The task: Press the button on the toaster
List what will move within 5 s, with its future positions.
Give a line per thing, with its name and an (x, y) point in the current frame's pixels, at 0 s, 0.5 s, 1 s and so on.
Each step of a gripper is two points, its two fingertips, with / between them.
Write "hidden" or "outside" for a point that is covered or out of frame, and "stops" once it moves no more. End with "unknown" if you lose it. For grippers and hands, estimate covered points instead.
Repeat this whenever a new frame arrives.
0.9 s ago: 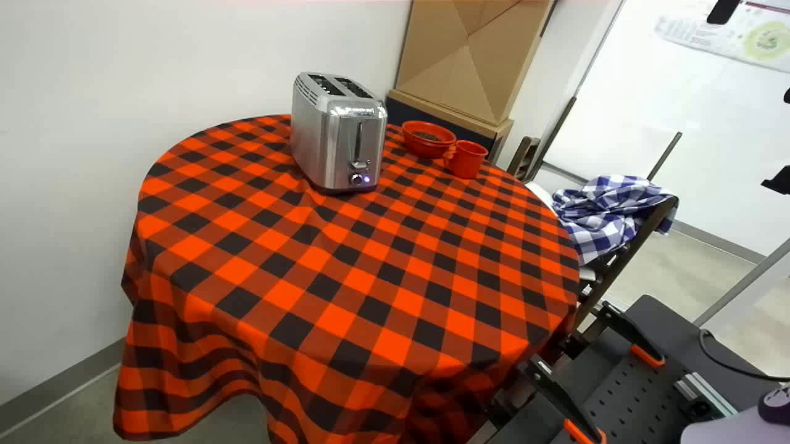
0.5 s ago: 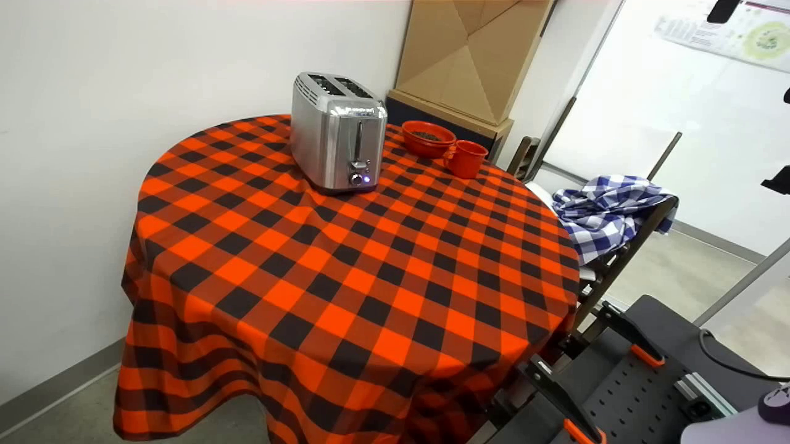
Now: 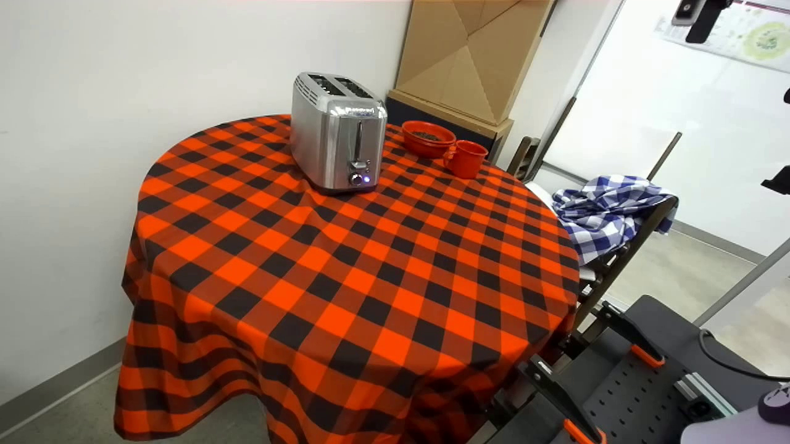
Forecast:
gripper: (693, 43)/(680, 29) (596, 101)/(575, 116) (534, 114)/(510, 138) (503, 126)/(474, 146) (488, 142)/(460, 160) (455, 161)/(428, 177) (421, 171)/(392, 184) (406, 169)/(377, 180) (401, 171)/(373, 183) stops

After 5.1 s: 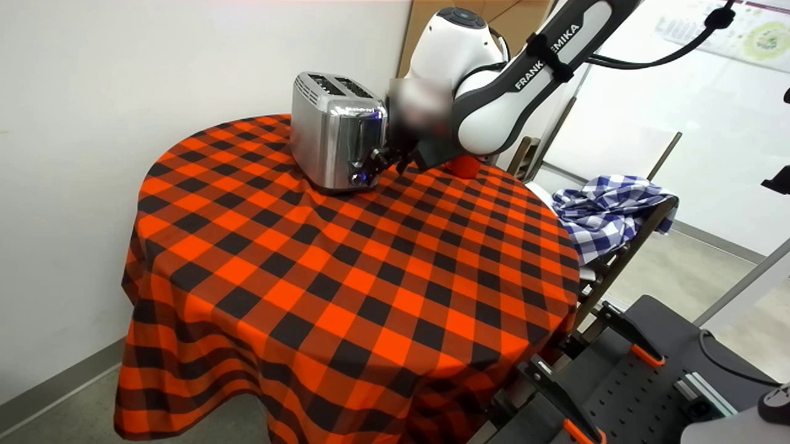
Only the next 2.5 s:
toaster lever: (358, 165) (364, 133) stops
gripper: (396, 173)/(368, 184) (396, 170)/(369, 184) (392, 184)/(364, 195) (411, 186)/(382, 192) (449, 169)/(421, 178) (532, 115)/(509, 130)

